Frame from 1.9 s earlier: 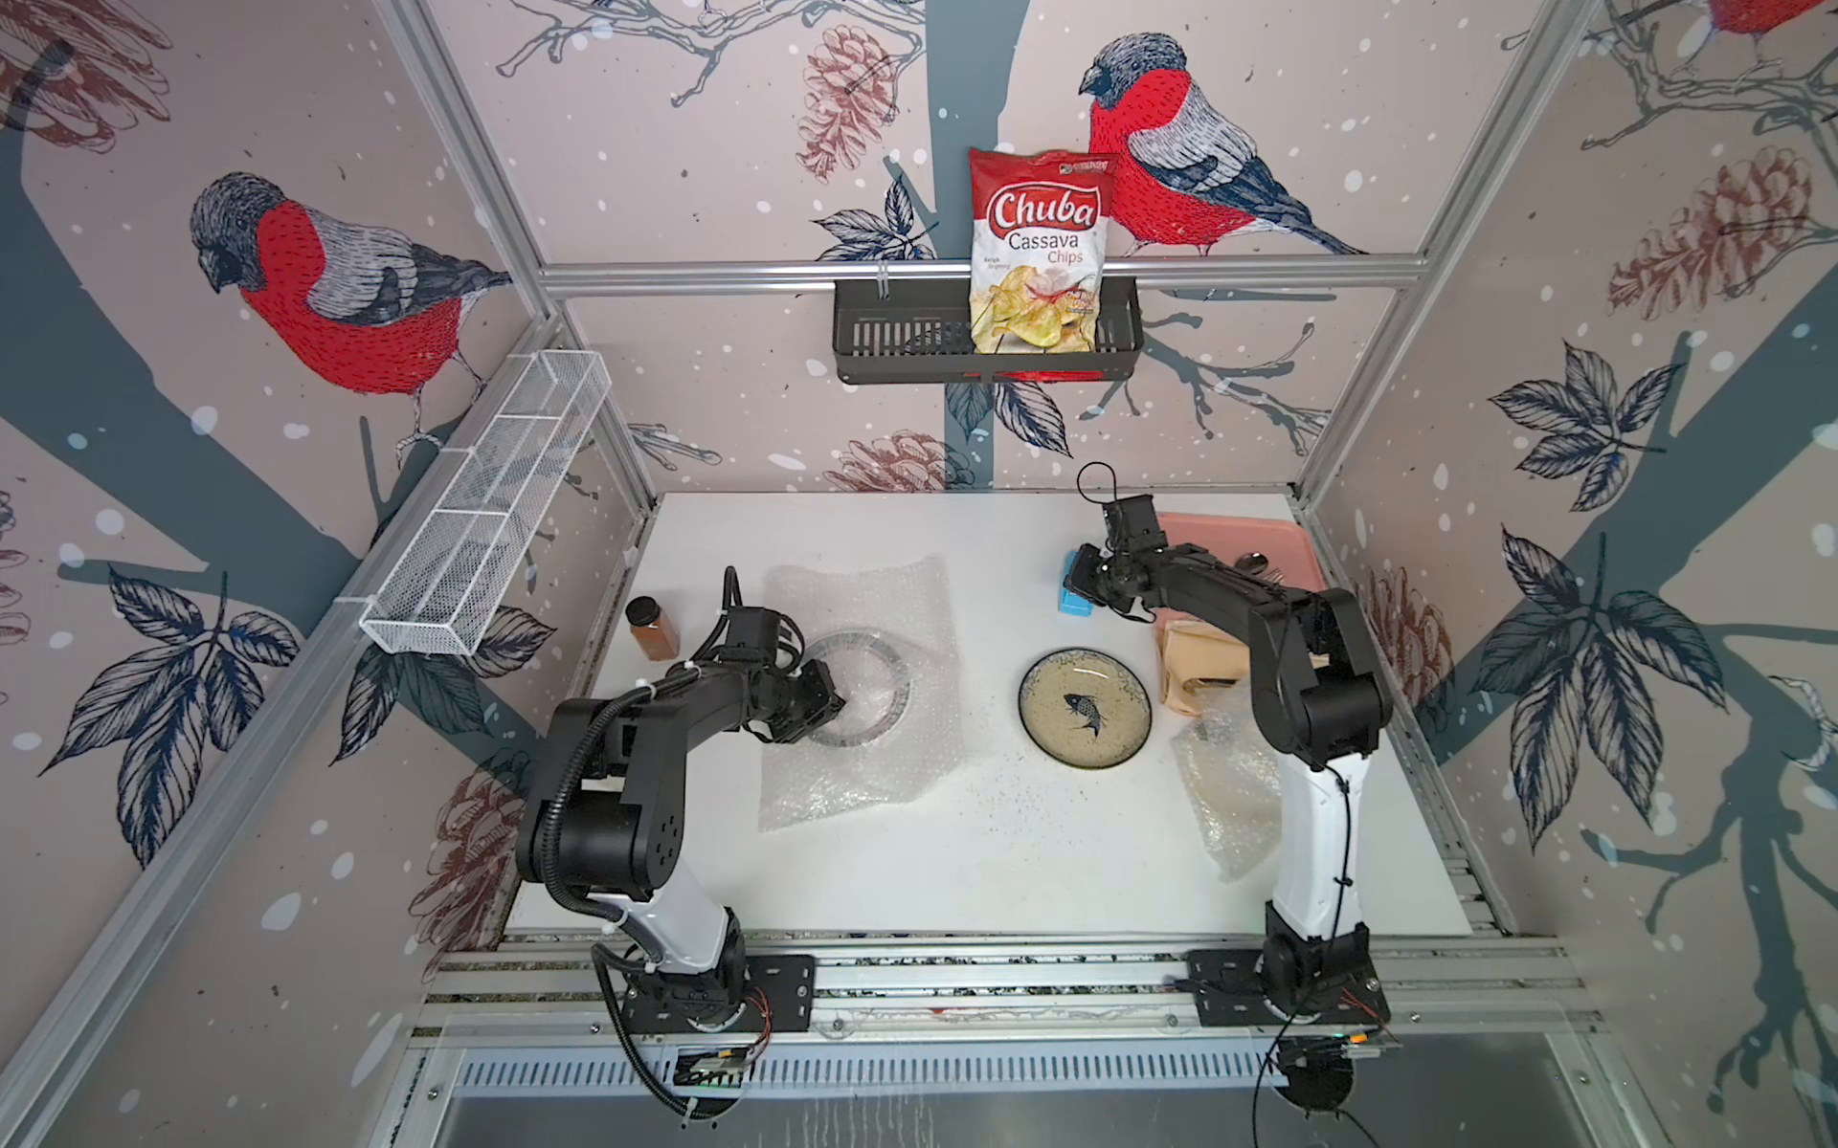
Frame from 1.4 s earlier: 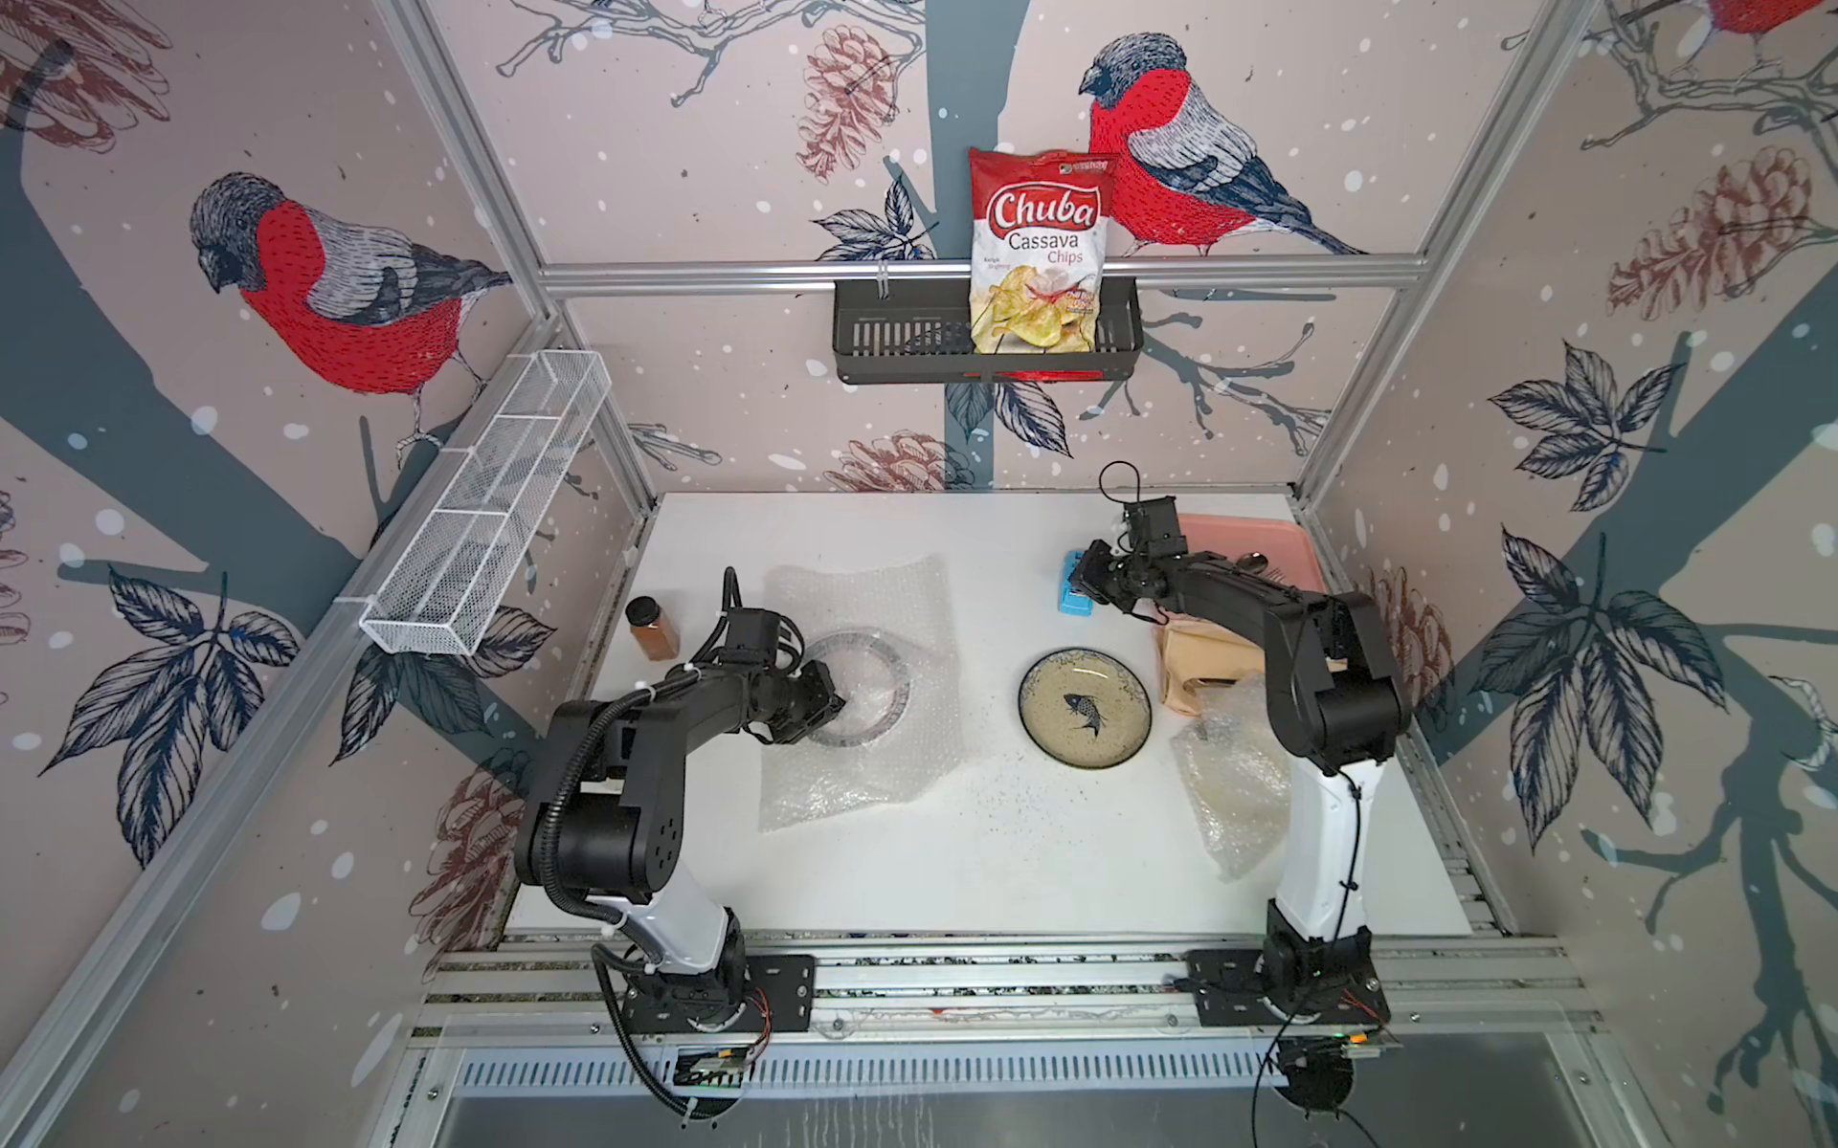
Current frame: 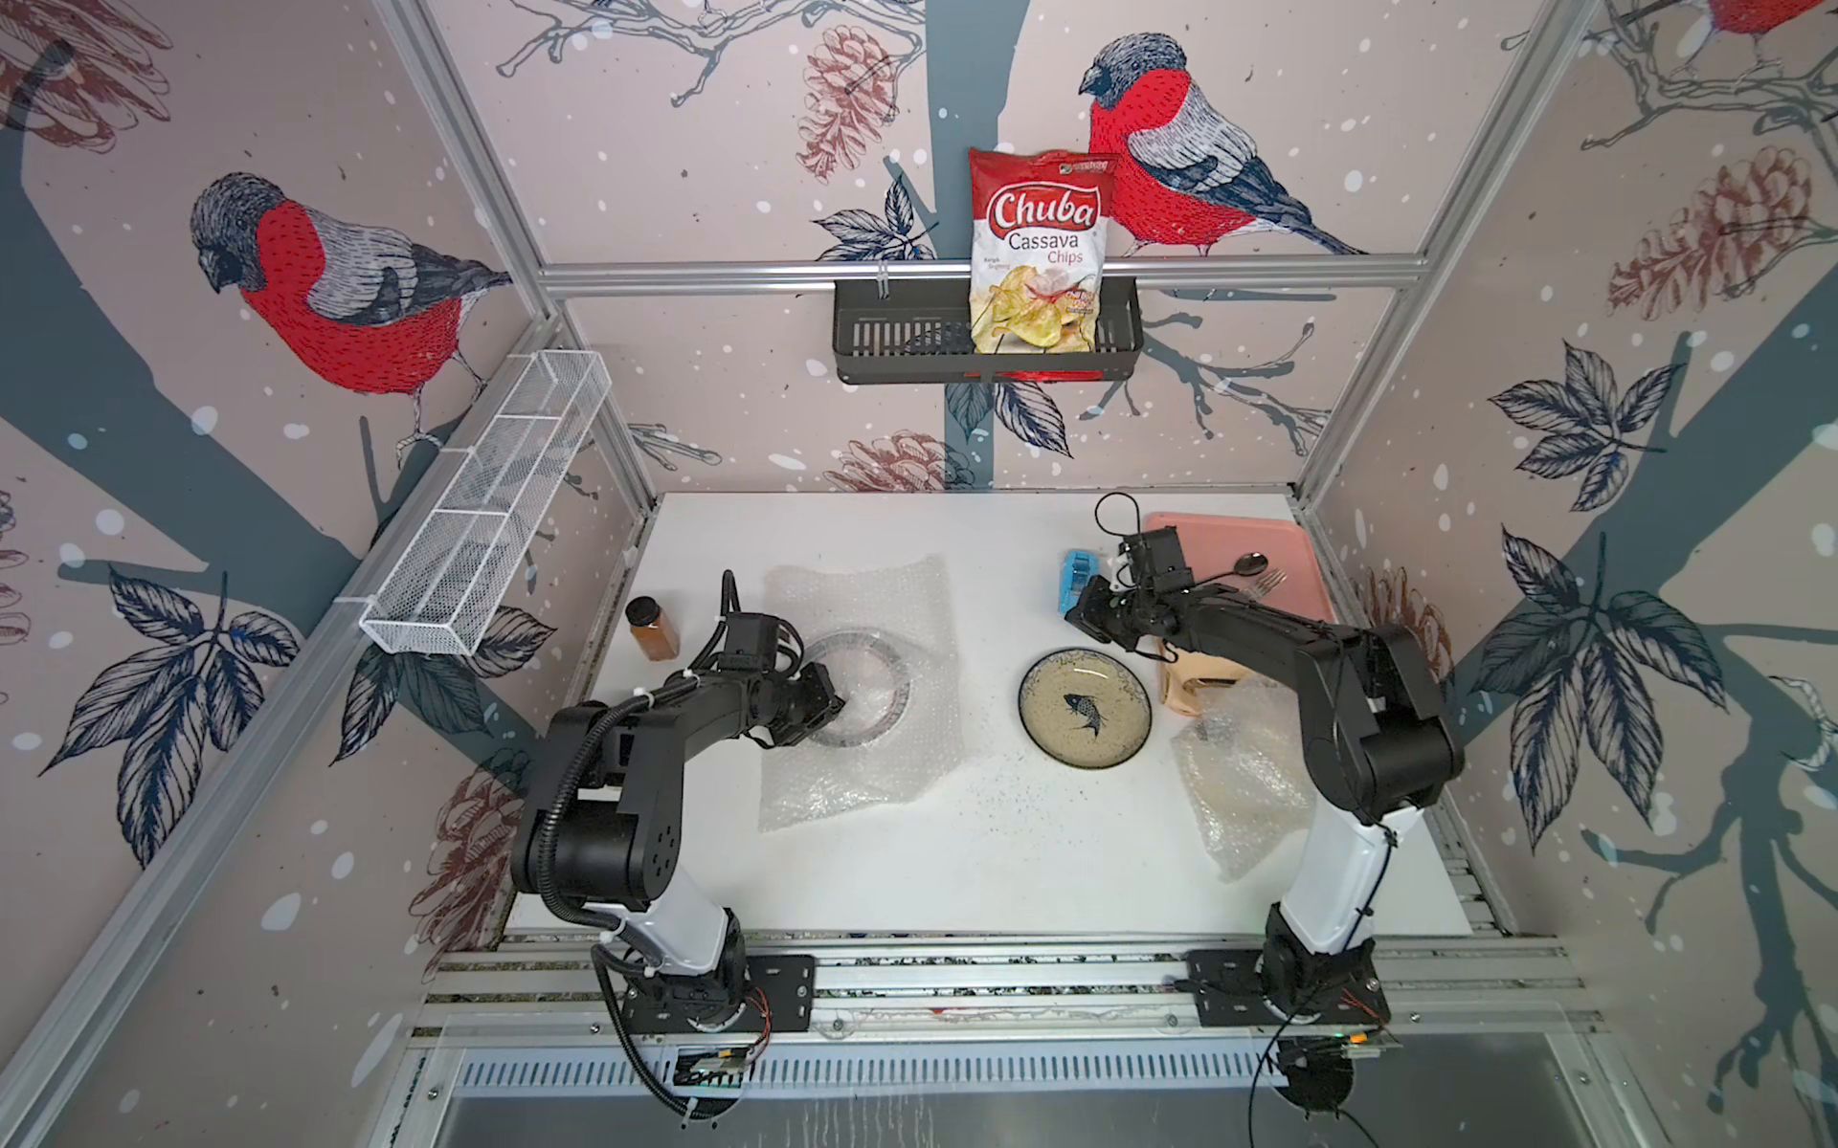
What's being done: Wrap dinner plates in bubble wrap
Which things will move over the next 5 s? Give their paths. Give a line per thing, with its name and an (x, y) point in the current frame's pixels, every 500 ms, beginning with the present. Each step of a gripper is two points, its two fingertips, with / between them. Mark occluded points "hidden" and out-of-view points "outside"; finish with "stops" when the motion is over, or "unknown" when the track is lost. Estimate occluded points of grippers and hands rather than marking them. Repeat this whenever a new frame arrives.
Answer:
robot's right gripper: (1067, 617)/(1067, 617) (1071, 636)/(1071, 636) (1070, 631)/(1092, 644) (1070, 612)/(1087, 623) (1064, 605)/(1070, 609) (1067, 600)/(1067, 600) (1060, 605)/(1060, 605) (1064, 631)/(1064, 631) (1077, 643)/(1077, 643) (1095, 645)/(1095, 645) (968, 626)/(968, 626)

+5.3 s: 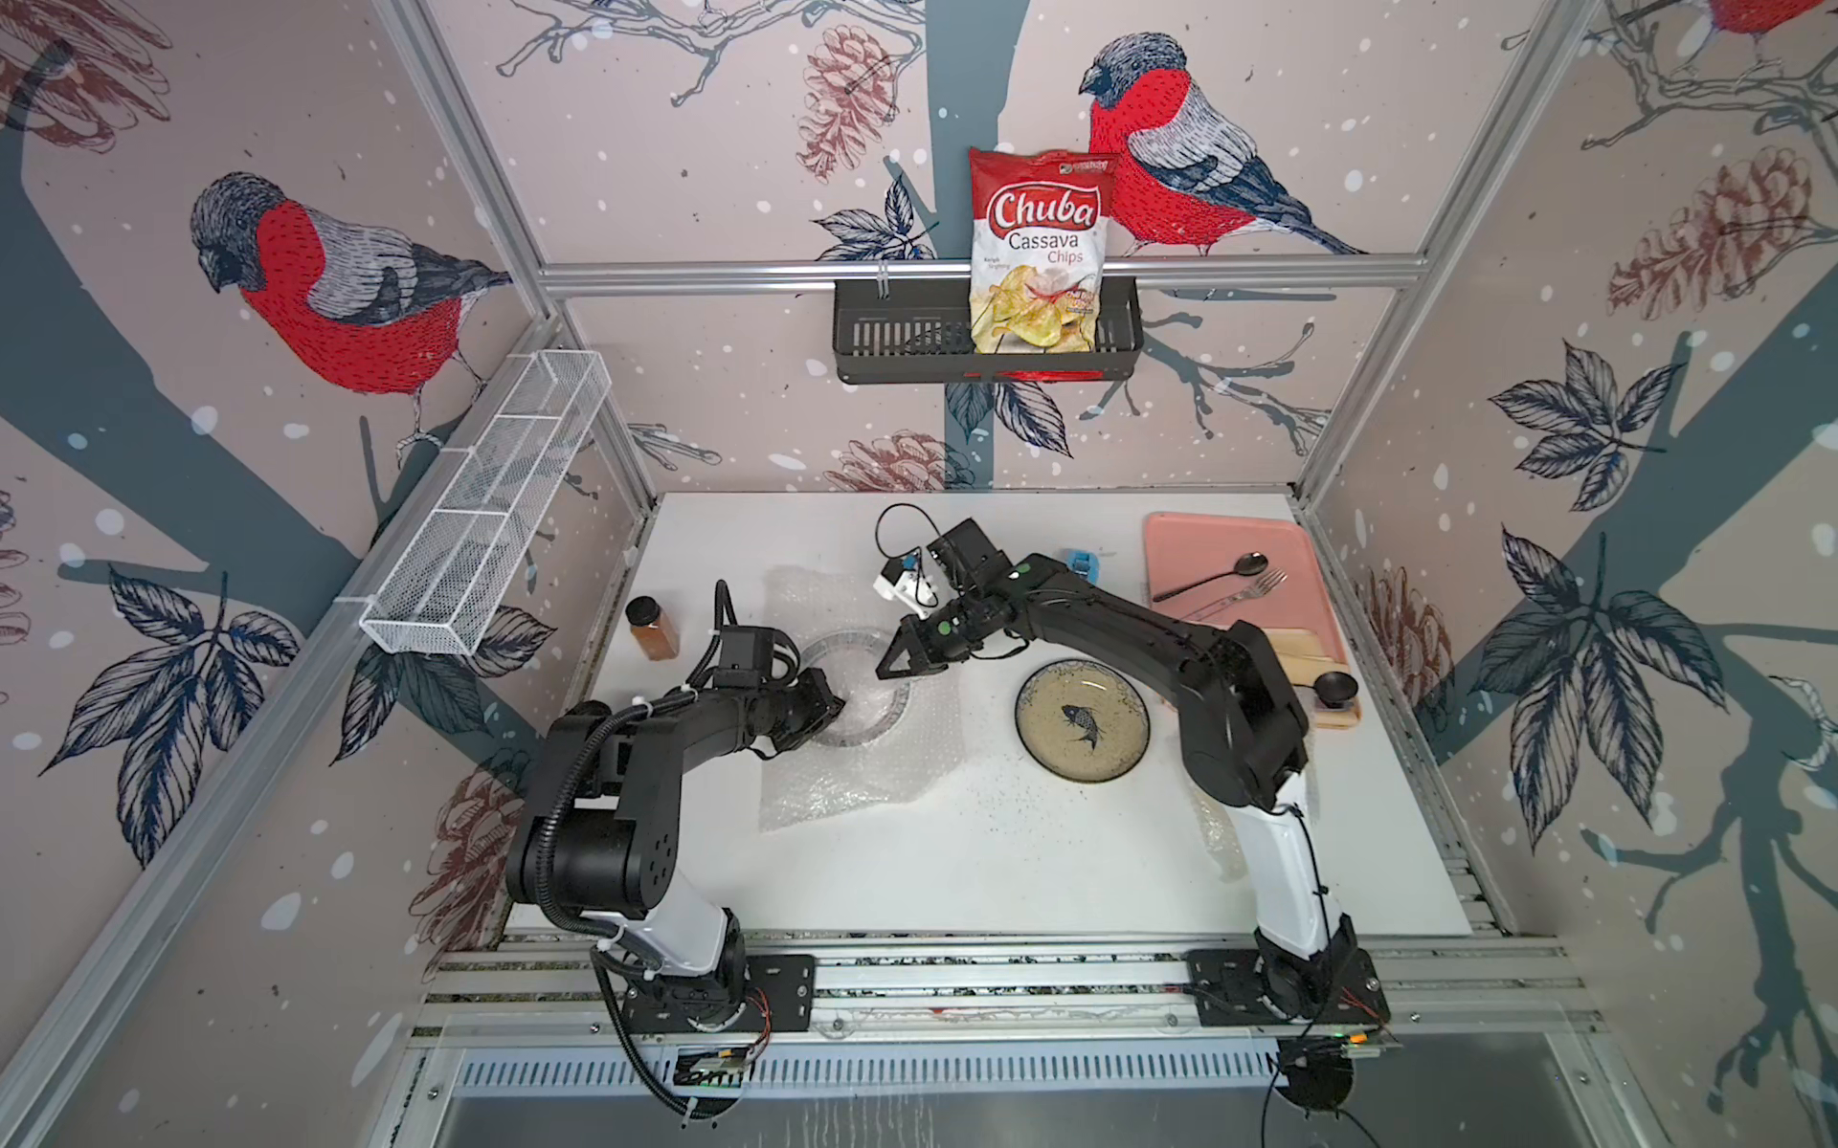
robot's left gripper: (844, 716)/(844, 716) (843, 717)/(843, 717) (843, 716)/(843, 716) (843, 717)/(843, 717) (843, 717)/(843, 717) (843, 717)/(843, 717) (839, 718)/(839, 718) (822, 724)/(836, 713) (804, 721)/(819, 708) (801, 661)/(814, 652) (838, 679)/(843, 675)
robot's right gripper: (879, 674)/(879, 674) (849, 695)/(849, 695) (855, 713)/(855, 713) stops

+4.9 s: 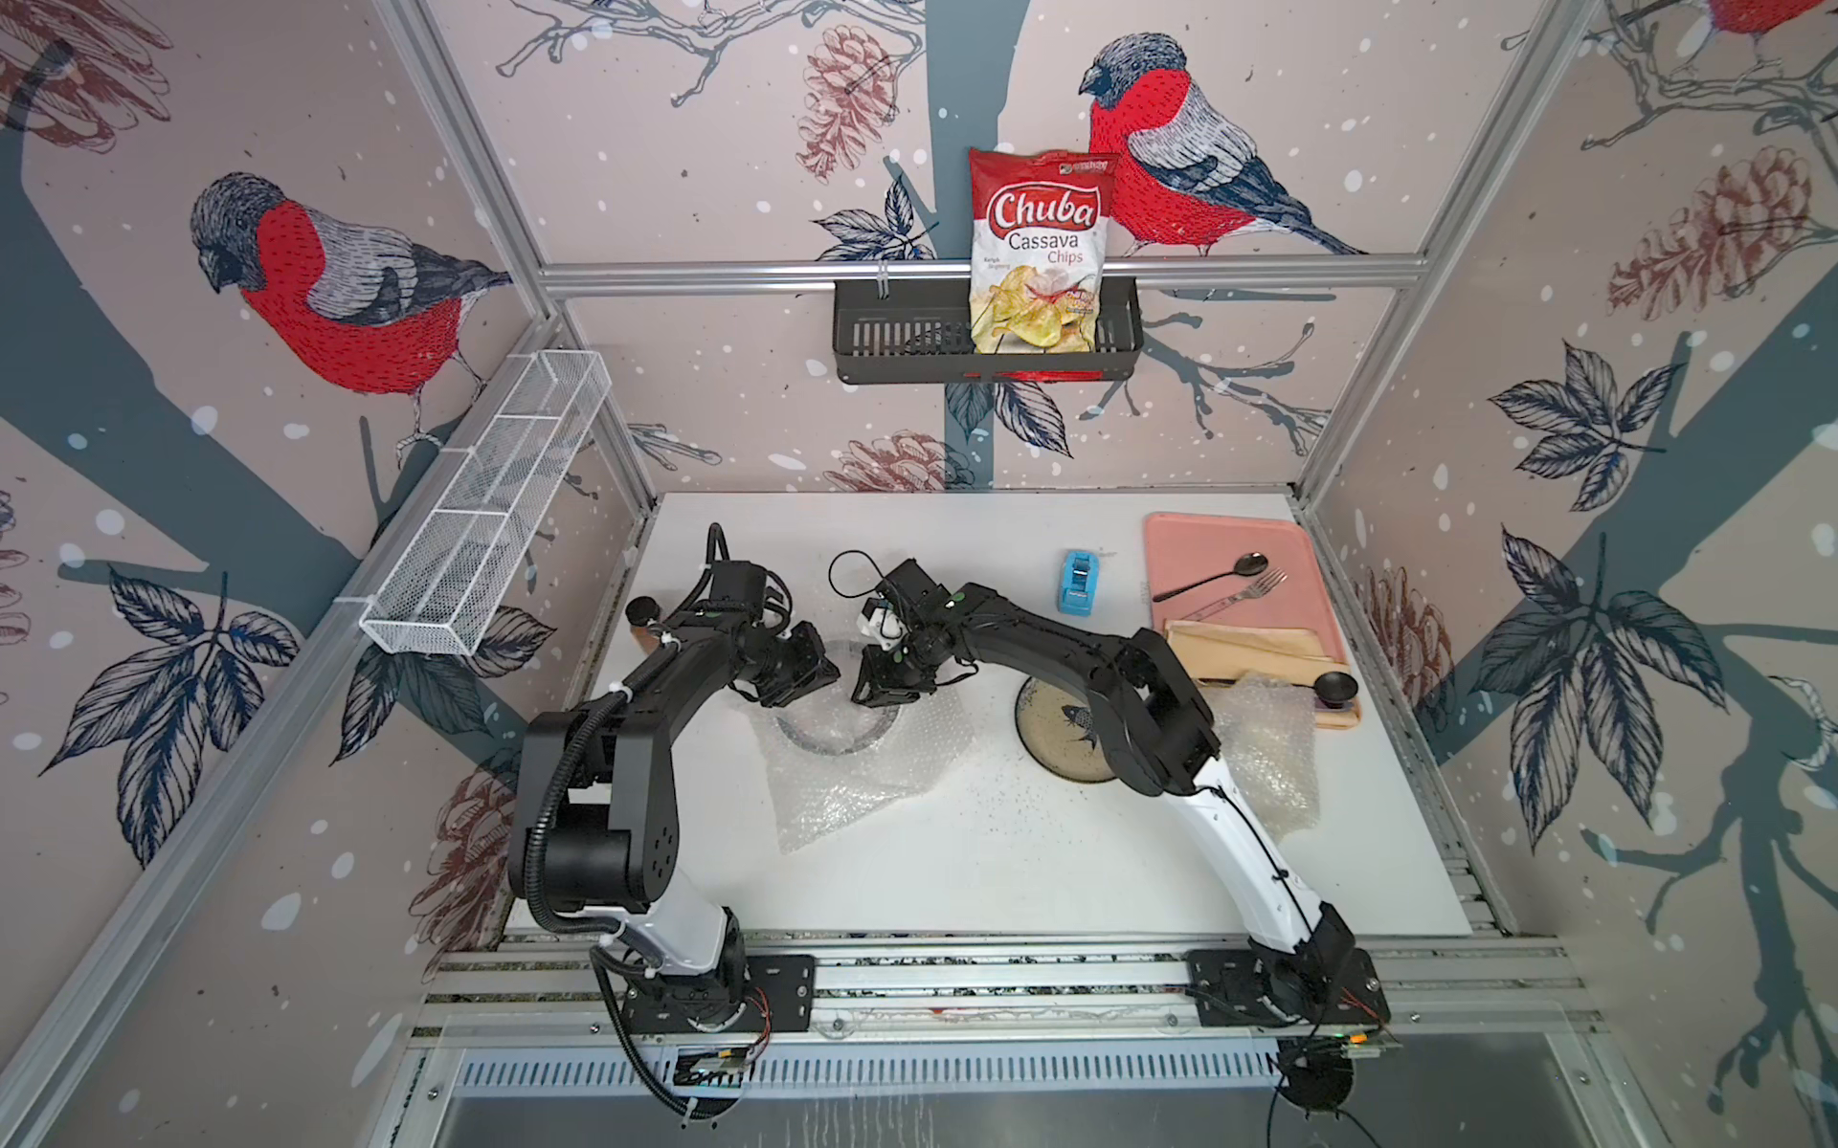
robot's left gripper: (836, 673)/(838, 671) (830, 719)/(832, 718) (832, 717)/(833, 716) (834, 719)/(836, 717) (835, 718)/(838, 716) (812, 690)/(818, 684) (855, 721)/(855, 721) (818, 729)/(818, 729) stops
robot's right gripper: (854, 705)/(867, 705) (859, 701)/(871, 701) (854, 666)/(865, 665) (840, 706)/(840, 706) (855, 730)/(855, 730) (856, 734)/(856, 734) (853, 730)/(853, 730) (851, 730)/(851, 730) (861, 718)/(861, 718) (832, 712)/(832, 712) (823, 705)/(823, 705)

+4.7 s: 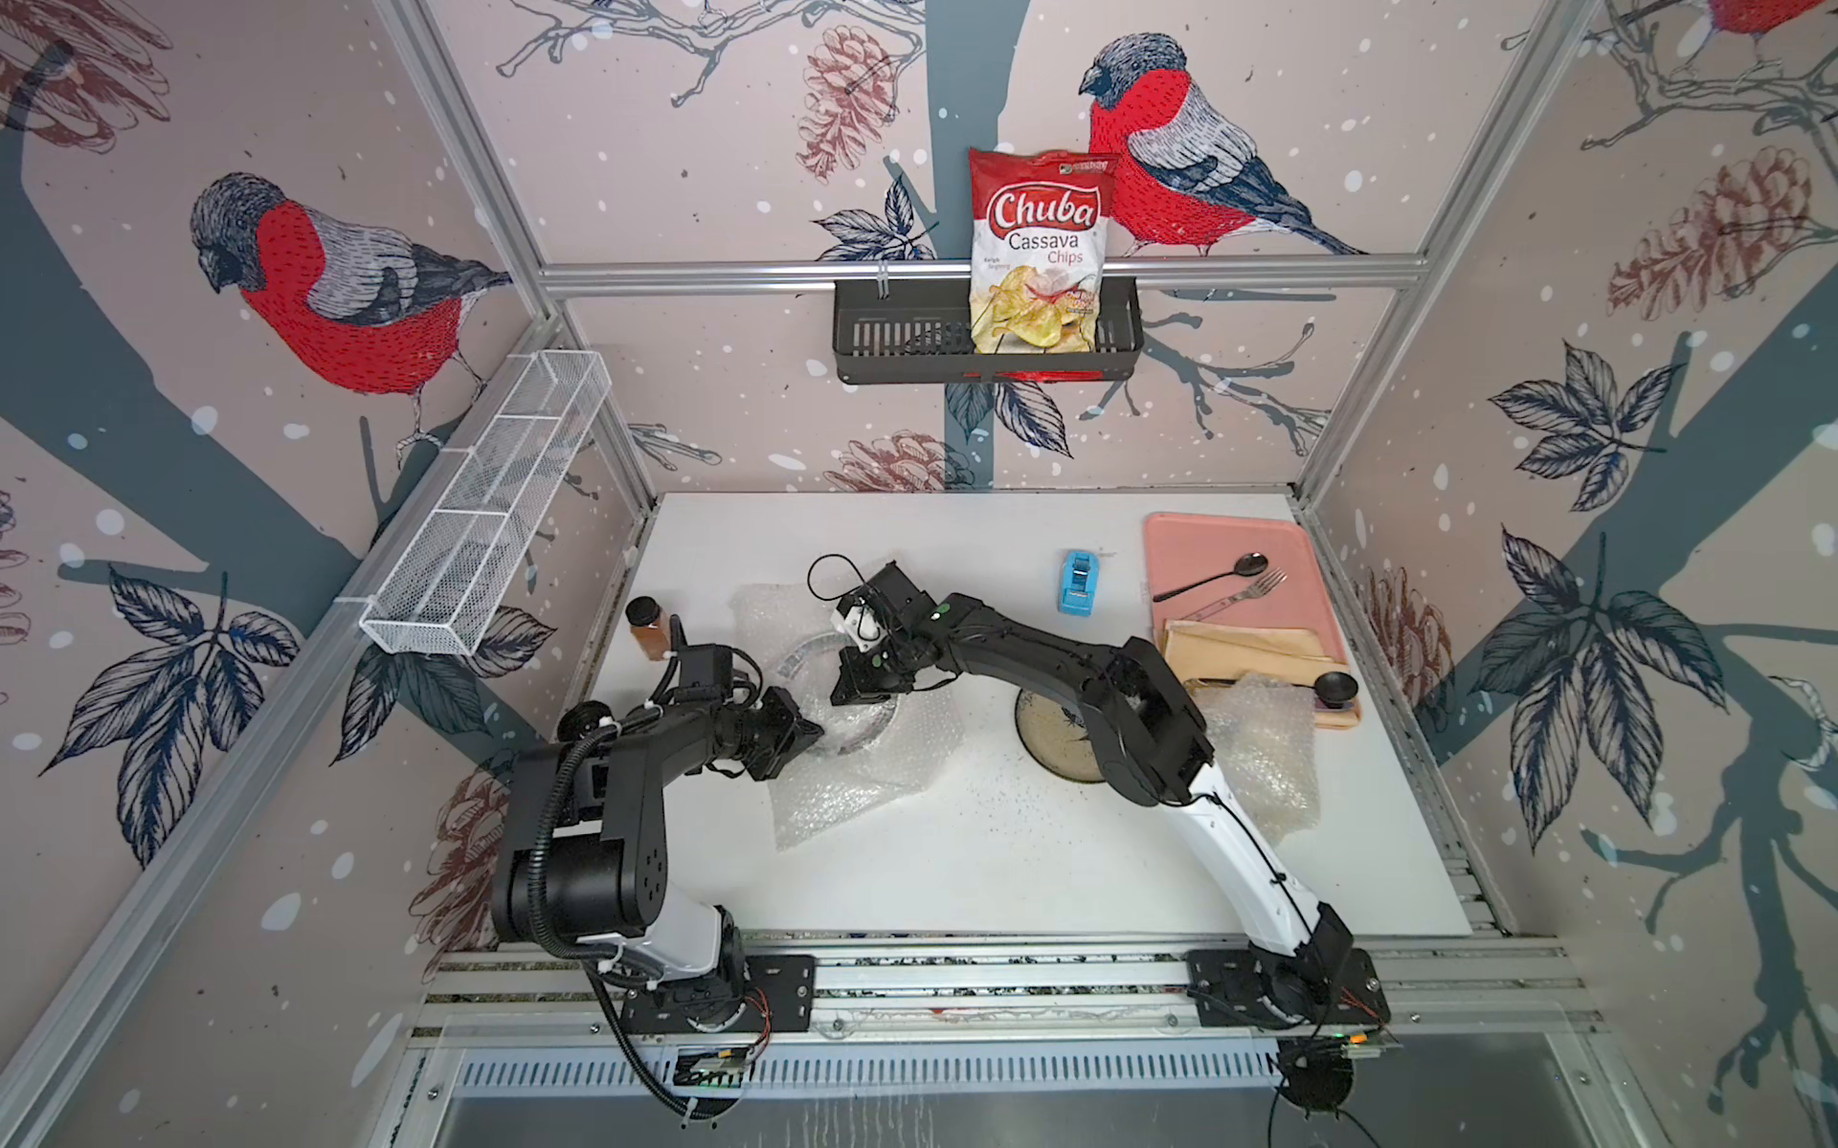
bubble-wrapped pale plate: (833, 695) (833, 695) (850, 697) (850, 697) (853, 697) (854, 697) (855, 697) (862, 687) (847, 658) (810, 594) (777, 538)
robot's left gripper: (820, 732)/(820, 732) (821, 732)/(821, 732) (815, 725)/(815, 724) (809, 714)/(811, 711) (783, 738)/(798, 715) (794, 742)/(805, 725) (810, 743)/(817, 734) (817, 724)/(817, 724) (814, 696)/(814, 695) (778, 642)/(779, 641) (765, 570)/(765, 569)
robot's right gripper: (831, 702)/(831, 702) (823, 709)/(823, 709) (849, 700)/(850, 700) (859, 713)/(859, 713) (896, 691)/(902, 691) (902, 682)/(908, 682) (901, 685)/(906, 685) (901, 685)/(906, 685) (916, 664)/(922, 664) (943, 652)/(948, 653) (971, 658)/(976, 659)

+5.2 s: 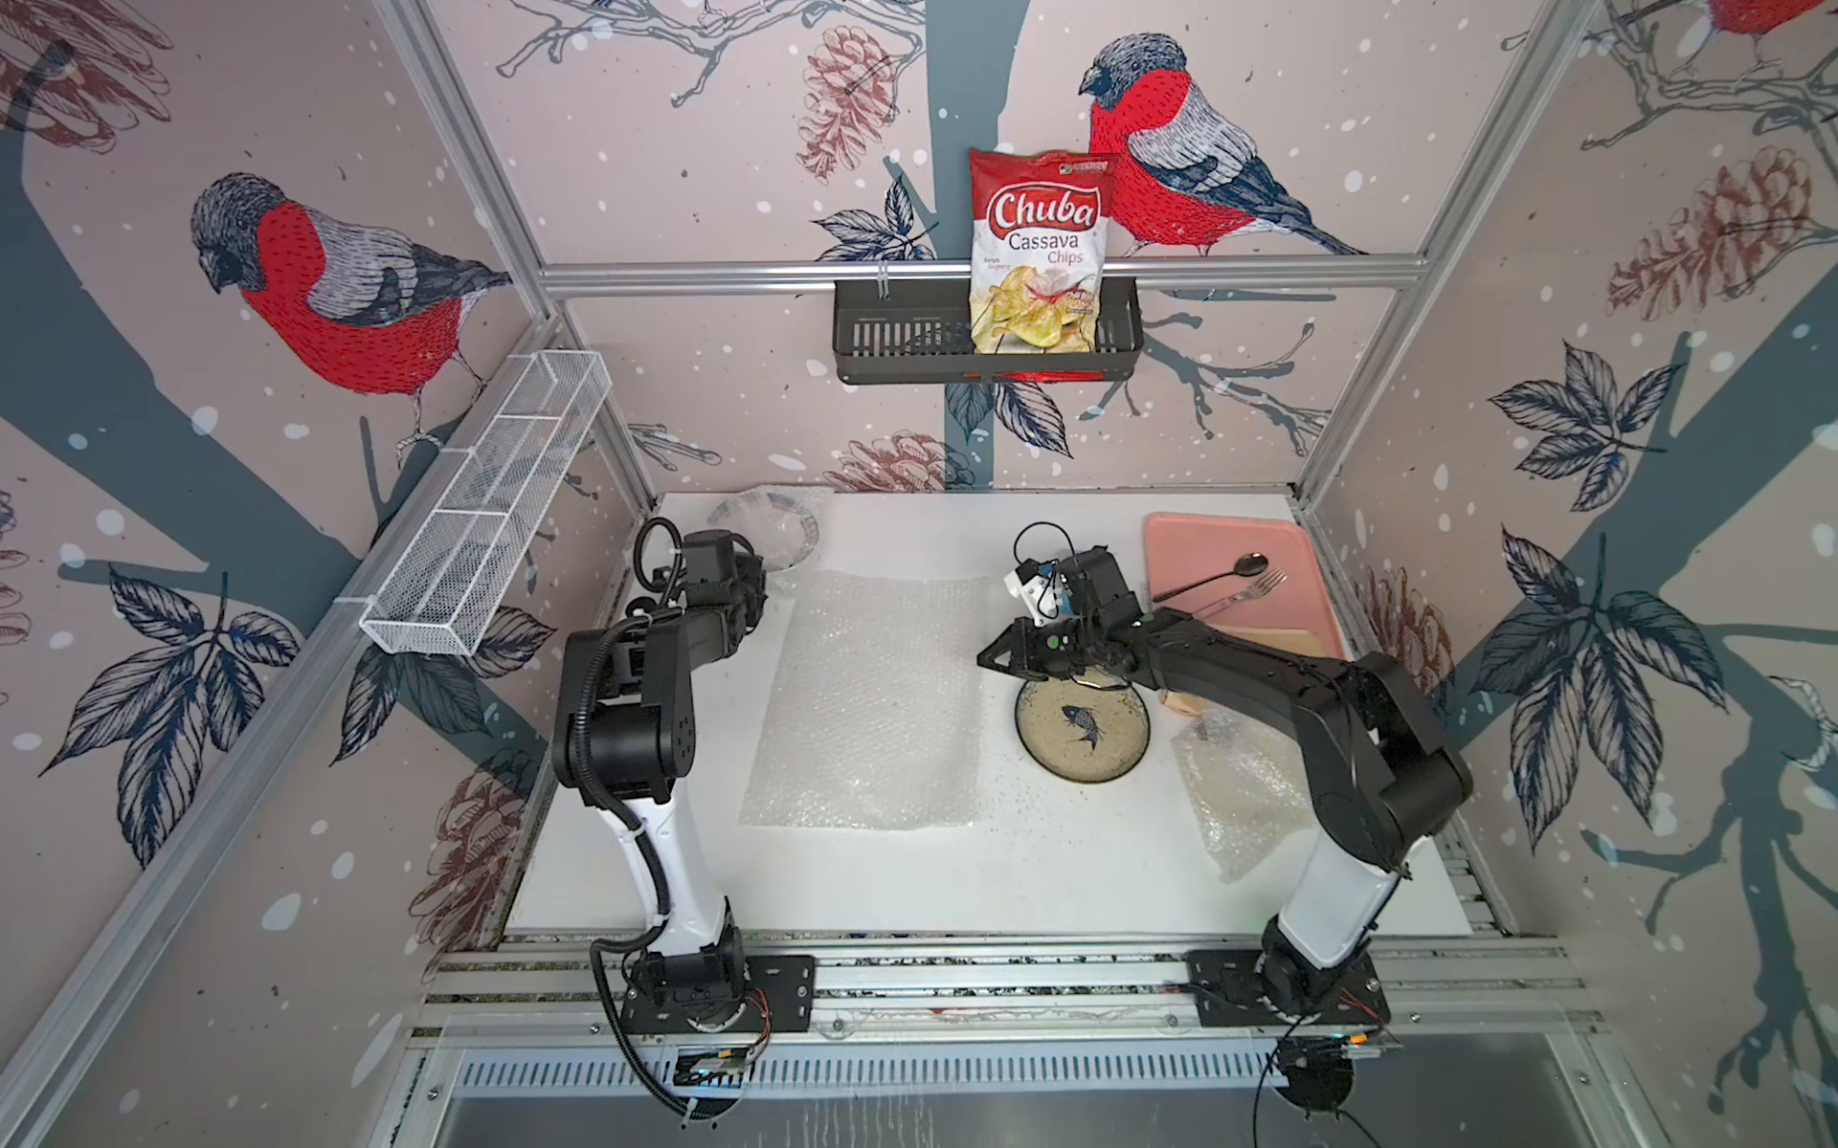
bubble-wrapped pale plate: (764, 534) (744, 551) stops
beige plate with fish motif: (1080, 720) (1080, 720) (1080, 720) (1080, 720) (1080, 720) (1081, 707) (1077, 680) (1004, 679) (919, 697) (910, 721) (913, 726)
bubble wrap sheet: (870, 700) (870, 700) (870, 700) (870, 700) (870, 700) (874, 702) (896, 715) (913, 729) stops
brown spice bottle with black cap: (652, 629) hidden (620, 666) stops
robot's left gripper: (752, 567)/(752, 566) (730, 597)/(730, 594) (744, 619)/(746, 587) (815, 644)/(829, 610) (853, 688)/(878, 658) (857, 711)/(888, 685) (898, 722)/(929, 698) (856, 733)/(886, 701) (794, 758)/(821, 722) (780, 773)/(808, 736) (777, 798)/(806, 760)
robot's right gripper: (979, 660)/(983, 661) (984, 661)/(989, 662) (990, 655)/(996, 656) (1100, 682)/(1125, 690) (1135, 736)/(1162, 749) (1121, 724)/(1124, 726) (1132, 690)/(1136, 692) (1066, 676)/(1069, 677) (964, 692)/(968, 692) (957, 711)/(961, 711) (962, 716)/(969, 717)

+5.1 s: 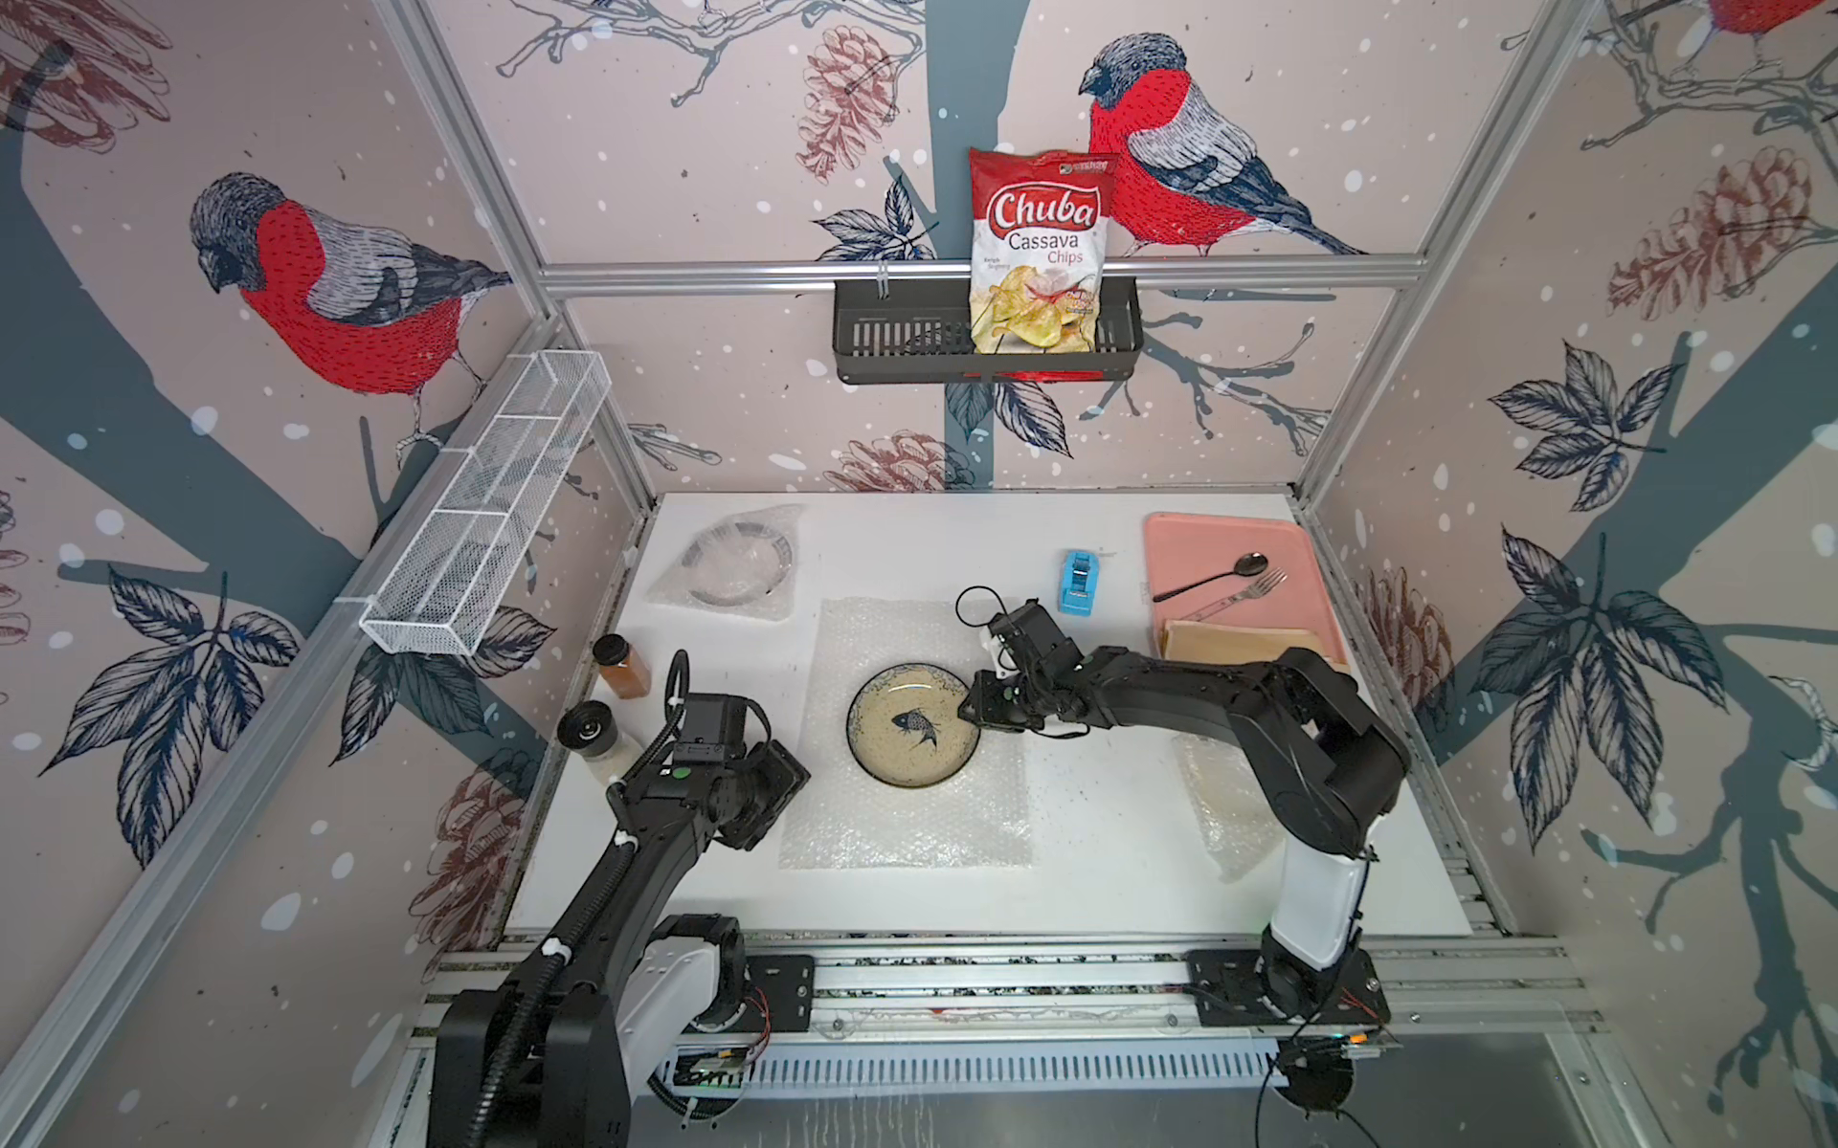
bubble wrap sheet: (913, 732) (913, 732) (919, 726) (925, 720) (930, 715) (930, 715) (928, 702) (924, 692) (917, 685) stops
robot's left gripper: (776, 811)/(806, 773) (780, 860)/(808, 831) (813, 836)/(813, 836) (884, 723)/(884, 723) (916, 721)/(938, 700) (919, 723)/(948, 697) (919, 724)/(947, 698) (911, 723)/(941, 691) (902, 721)/(930, 687) (899, 670)/(919, 646) (921, 704)/(921, 704)
robot's right gripper: (959, 713)/(970, 714) (979, 680)/(992, 683) (995, 677)/(1008, 680) (999, 682)/(1012, 685) (1010, 716)/(1030, 719) (1004, 828)/(1029, 834) (967, 788)/(967, 788) (936, 717)/(936, 717) stops

